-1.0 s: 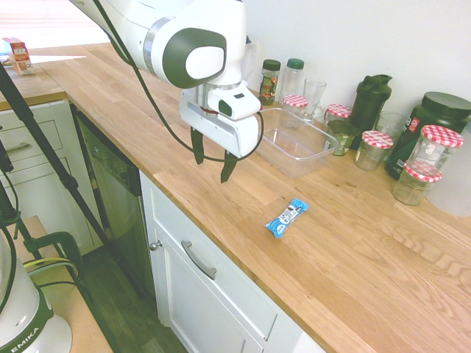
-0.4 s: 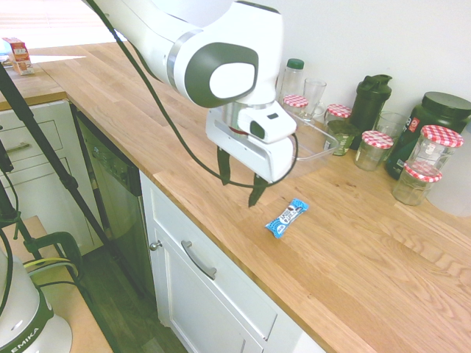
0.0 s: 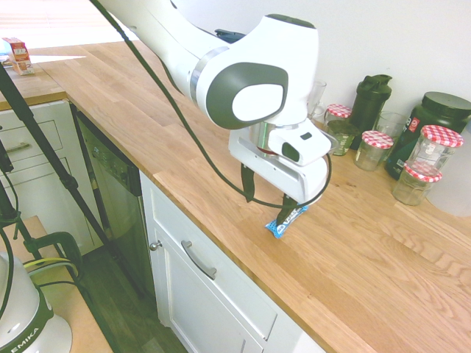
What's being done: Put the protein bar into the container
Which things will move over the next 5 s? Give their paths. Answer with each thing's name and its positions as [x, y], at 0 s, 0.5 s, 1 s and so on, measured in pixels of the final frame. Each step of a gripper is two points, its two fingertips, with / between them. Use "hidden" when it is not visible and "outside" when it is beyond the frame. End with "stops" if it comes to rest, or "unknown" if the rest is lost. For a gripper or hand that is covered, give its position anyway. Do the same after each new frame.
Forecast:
blue wrapped protein bar: [287, 218] [287, 218] [287, 218] [286, 216] [284, 215] [286, 170] [289, 119] [293, 120] [298, 138] [301, 144] [300, 148]
gripper: [277, 222]/[250, 199] [292, 226]/[263, 205] [293, 233]/[264, 211] [290, 232]/[267, 214] [283, 225]/[274, 218] [290, 192]/[283, 188] [287, 122]/[280, 119] [290, 122]/[284, 120] [294, 144]/[288, 141] [298, 149]/[293, 146] [297, 153]/[292, 151]

